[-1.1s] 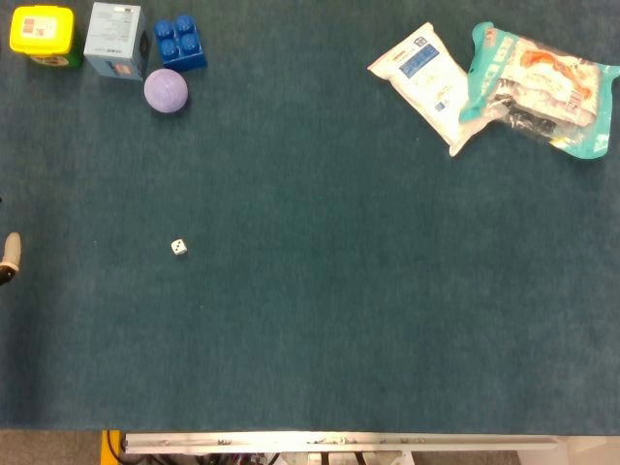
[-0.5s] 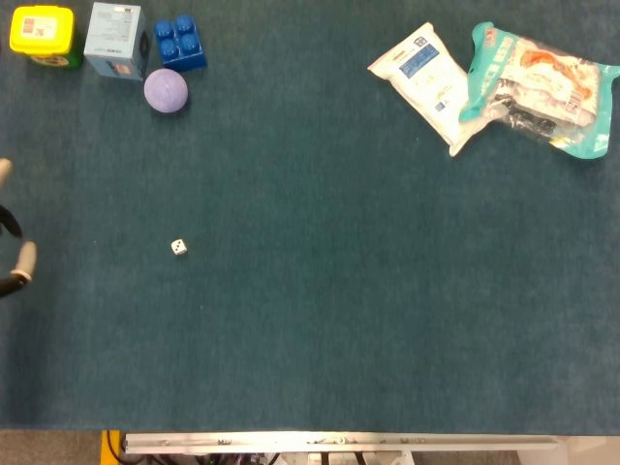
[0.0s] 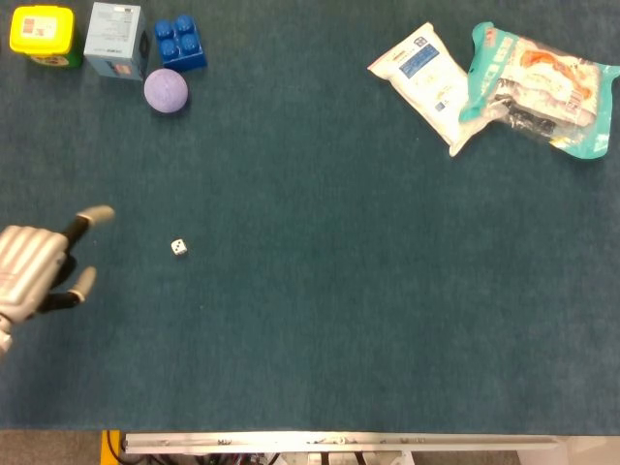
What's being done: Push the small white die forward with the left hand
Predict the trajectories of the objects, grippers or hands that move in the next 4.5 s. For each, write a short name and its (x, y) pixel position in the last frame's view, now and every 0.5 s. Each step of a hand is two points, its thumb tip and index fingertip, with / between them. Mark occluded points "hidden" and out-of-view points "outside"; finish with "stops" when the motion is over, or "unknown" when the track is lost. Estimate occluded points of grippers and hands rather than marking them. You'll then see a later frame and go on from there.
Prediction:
small white die: (179, 247) (179, 247) (179, 247) (181, 245) (190, 239) (195, 238) (199, 236) (209, 232) stops
left hand: (91, 269)/(111, 212) (128, 282)/(155, 260) (144, 273)/(168, 254) (148, 272)/(172, 252) (159, 260)/(184, 240) (163, 260)/(188, 236) (165, 264)/(190, 241) (174, 256)/(202, 229) (140, 234)/(160, 187) (55, 223)/(43, 146)

